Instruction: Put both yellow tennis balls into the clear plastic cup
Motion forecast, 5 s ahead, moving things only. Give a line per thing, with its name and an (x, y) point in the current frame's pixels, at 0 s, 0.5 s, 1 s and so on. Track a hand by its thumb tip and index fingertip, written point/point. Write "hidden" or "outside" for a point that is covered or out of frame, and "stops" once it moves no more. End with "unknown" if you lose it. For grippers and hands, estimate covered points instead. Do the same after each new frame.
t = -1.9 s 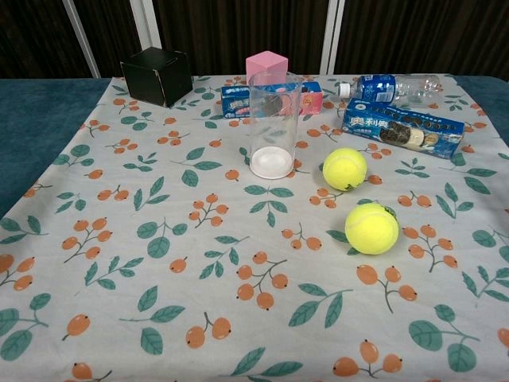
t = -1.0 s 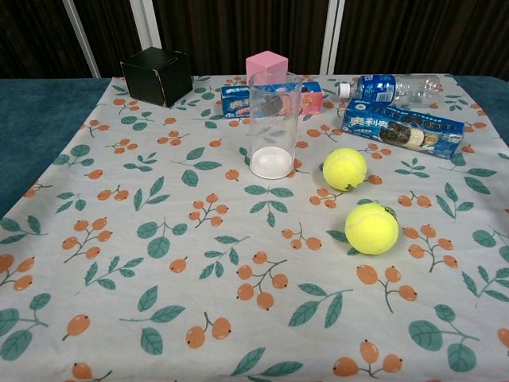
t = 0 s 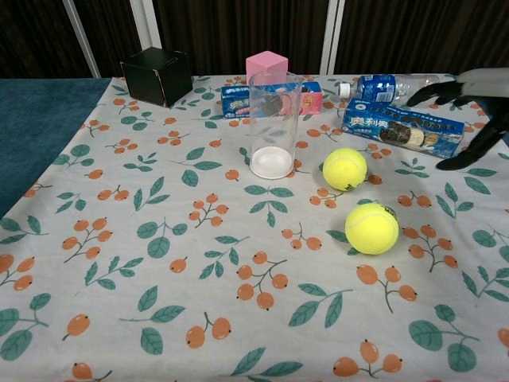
yellow tennis ball: (344, 169) (344, 169) (344, 169) (340, 171) (351, 120) (336, 60) (278, 44) (272, 42) (273, 78) (270, 136) (269, 148)
clear plastic cup: (274, 124) (274, 124) (274, 124) (274, 124) (274, 124) (274, 124) (258, 122) (276, 123) (275, 121) (271, 124) (270, 124)
five-fingered robot hand: (438, 166)/(408, 104) (351, 185)/(332, 129) (340, 189)/(327, 146) (332, 189)/(329, 154) (339, 138)/(341, 102) (324, 80)/(327, 36) (265, 64)/(268, 19) (260, 62)/(264, 17) (263, 77)/(259, 31) (272, 58)/(267, 9) (361, 109)/(339, 39)

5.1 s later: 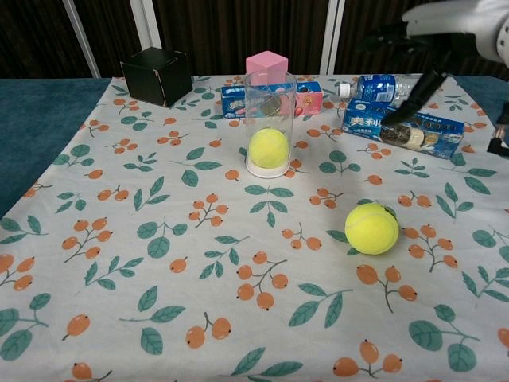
yellow tennis ball: (371, 228) (371, 228) (371, 228) (371, 228) (367, 234) (363, 174) (317, 55) (268, 29) (267, 46) (268, 102) (269, 114)
five-fingered robot hand: (383, 123)/(357, 49) (394, 199)/(366, 127) (389, 253)/(354, 177) (382, 259)/(358, 202) (367, 262)/(351, 213) (359, 201)/(348, 154) (312, 81)/(311, 32) (264, 53)/(266, 8) (264, 71)/(260, 21) (274, 64)/(265, 25) (325, 40)/(311, 5)

